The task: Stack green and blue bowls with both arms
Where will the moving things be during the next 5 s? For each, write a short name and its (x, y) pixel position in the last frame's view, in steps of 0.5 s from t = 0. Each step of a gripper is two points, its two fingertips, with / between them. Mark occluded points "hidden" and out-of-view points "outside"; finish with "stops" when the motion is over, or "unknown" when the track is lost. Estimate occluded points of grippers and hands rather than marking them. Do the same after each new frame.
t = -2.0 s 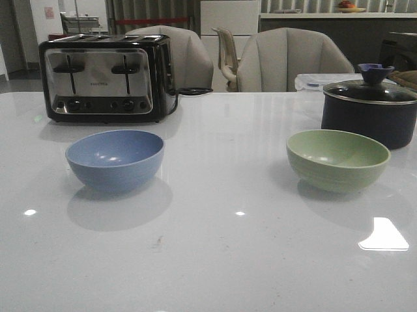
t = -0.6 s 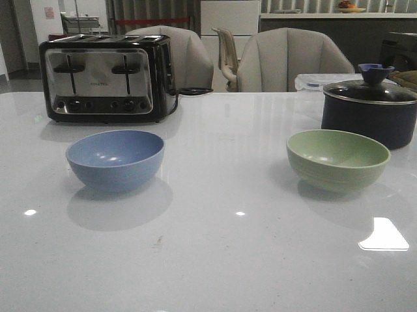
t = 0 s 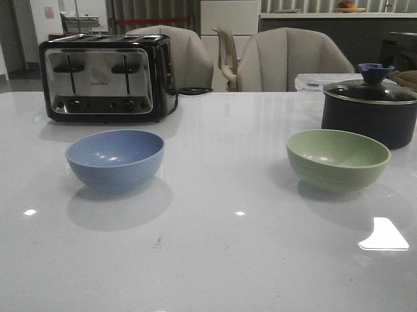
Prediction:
green bowl: (338, 161) (338, 161) (338, 161) (338, 158) (340, 146) (277, 165) (247, 193) stops
robot's left gripper: outside outside outside outside outside outside outside outside outside outside (40, 125)/(81, 131)
robot's right gripper: outside outside (397, 131)/outside (367, 164)/(399, 167) (377, 162)/(391, 164) (313, 148)/(327, 148) (272, 184)/(297, 184) (317, 112)/(350, 109) outside outside outside

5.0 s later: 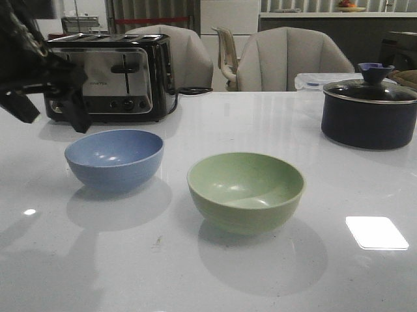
blue bowl: (115, 161) (115, 161) (116, 145) (154, 129) (245, 138) (248, 168) (246, 173) stops
robot's left gripper: (40, 125)/(80, 132) (74, 157)/(108, 163) (86, 157)/(94, 158) (106, 92)/(114, 92) (208, 122)/(216, 122) (207, 152)/(234, 155) (166, 50)/(203, 49) outside outside outside outside

